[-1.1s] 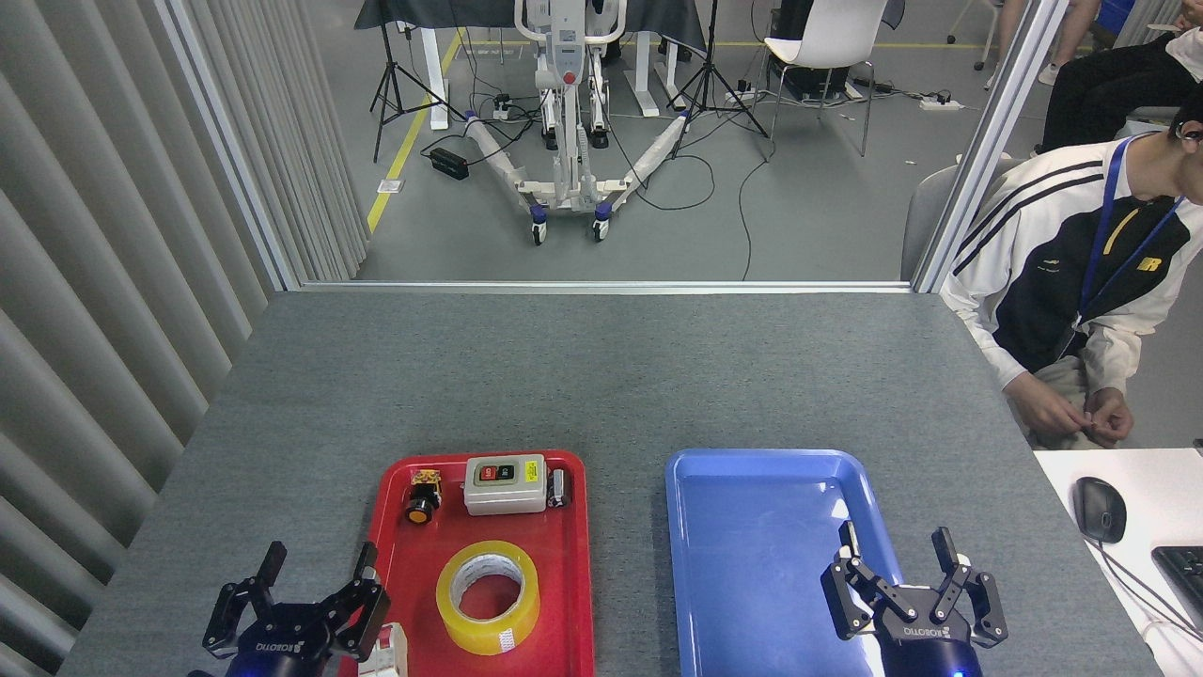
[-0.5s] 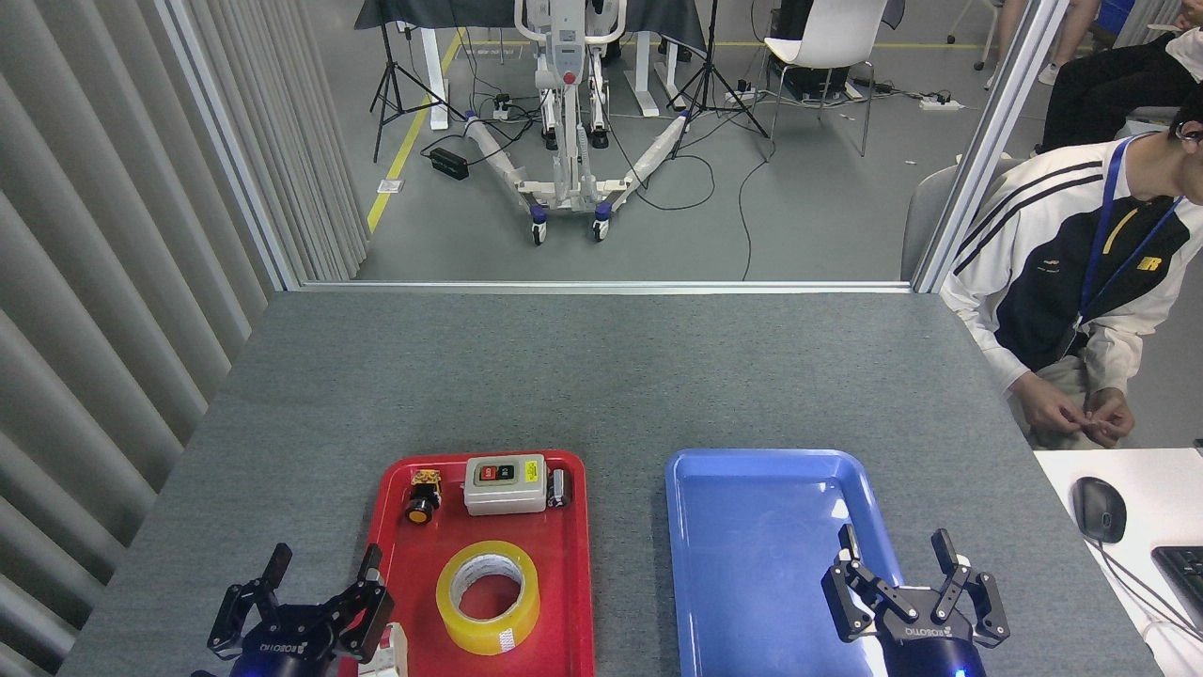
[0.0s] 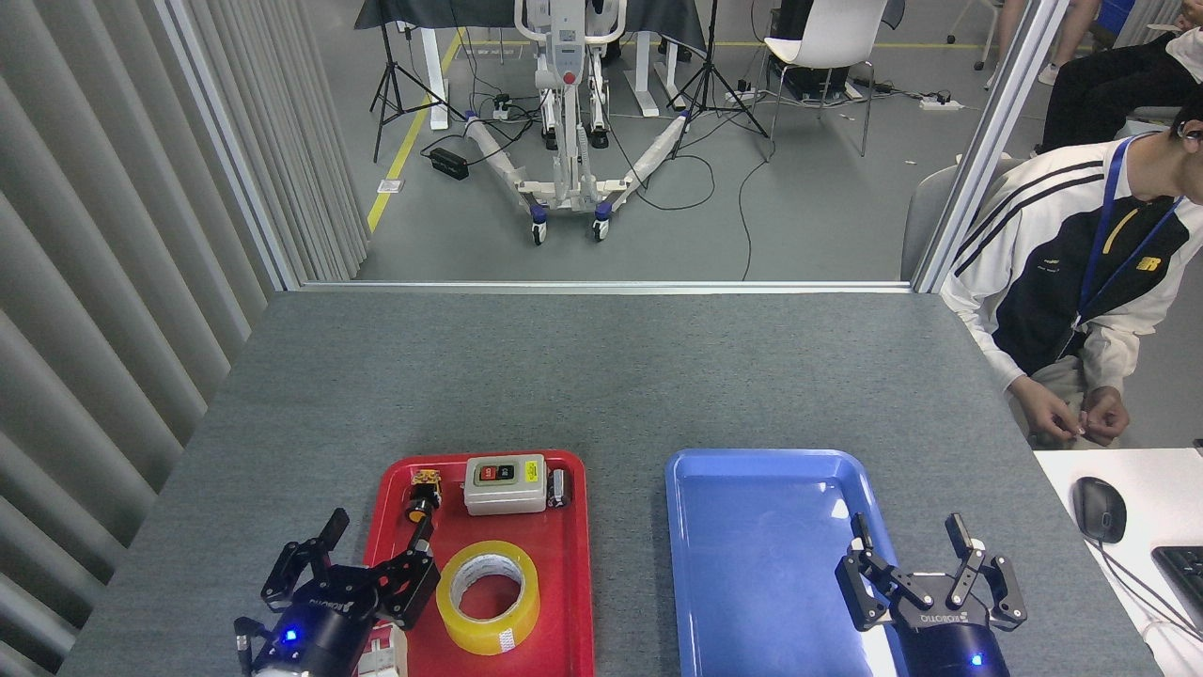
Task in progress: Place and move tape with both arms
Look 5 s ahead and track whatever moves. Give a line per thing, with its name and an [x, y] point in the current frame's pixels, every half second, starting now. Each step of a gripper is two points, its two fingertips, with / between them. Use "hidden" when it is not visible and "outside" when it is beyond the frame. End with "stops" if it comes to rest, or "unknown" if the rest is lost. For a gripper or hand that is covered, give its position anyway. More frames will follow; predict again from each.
yellow tape roll: [487, 596] [487, 596] [487, 596] [487, 596] [535, 557] [621, 517] [649, 542] [669, 566] [705, 575] [798, 544] [849, 539]
robot's left gripper: [353, 510]/[430, 518] [421, 525]/[492, 537] [433, 549]/[501, 560] [455, 586]/[455, 586] [511, 540]/[511, 540] [616, 486]/[616, 486] [639, 509]/[639, 509] [662, 531]/[663, 532] [596, 480]/[626, 518] [433, 458]/[484, 472] [355, 496]/[438, 506]
robot's right gripper: [947, 517]/[858, 518] [944, 521]/[854, 523] [938, 520]/[850, 524] [944, 525]/[854, 531] [932, 526]/[844, 534] [833, 529]/[761, 580] [749, 550]/[698, 634] [654, 614]/[654, 614] [661, 614]/[661, 614] [759, 574]/[759, 574] [850, 542]/[802, 590]

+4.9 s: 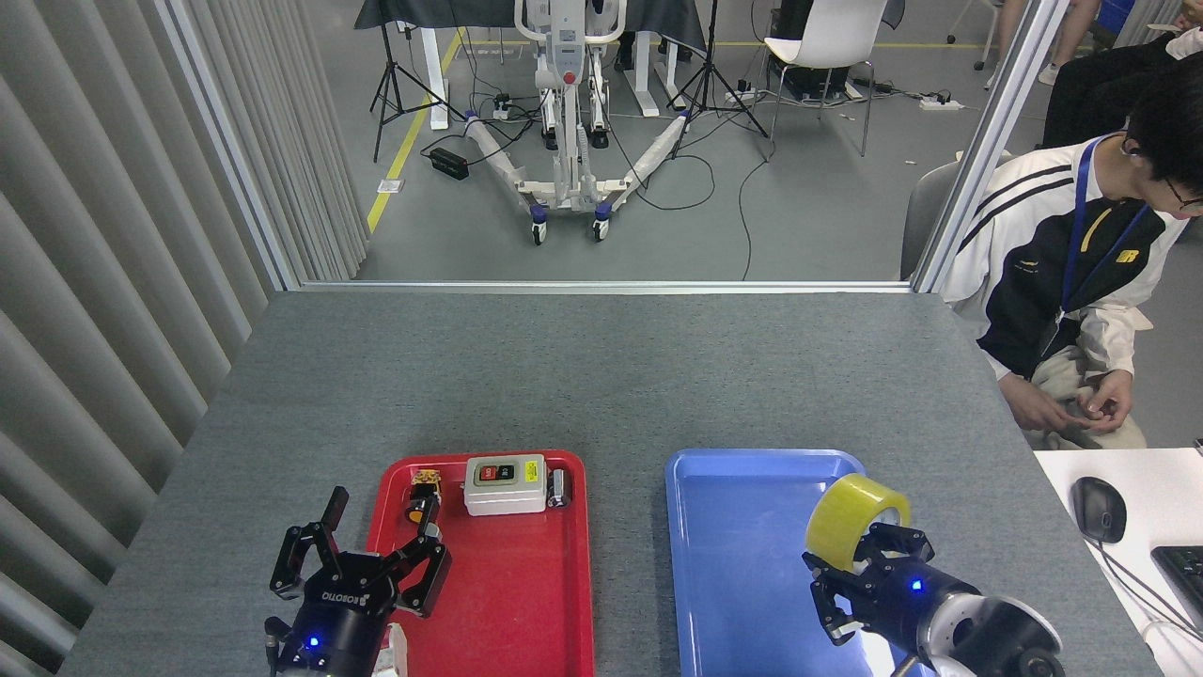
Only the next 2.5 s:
yellow tape roll: [857, 525] [827, 576] [796, 606] [786, 617] stops
robot's left gripper: [348, 486]/[433, 496] [348, 507]/[429, 513] [347, 513]/[428, 518] [344, 521]/[424, 524] [326, 530]/[406, 530] [323, 523]/[403, 523]
robot's right gripper: [818, 552]/[813, 557] [851, 557]/[798, 614] [846, 534]/[785, 578] [901, 499]/[818, 510] [912, 514]/[824, 514] [895, 525]/[810, 527]

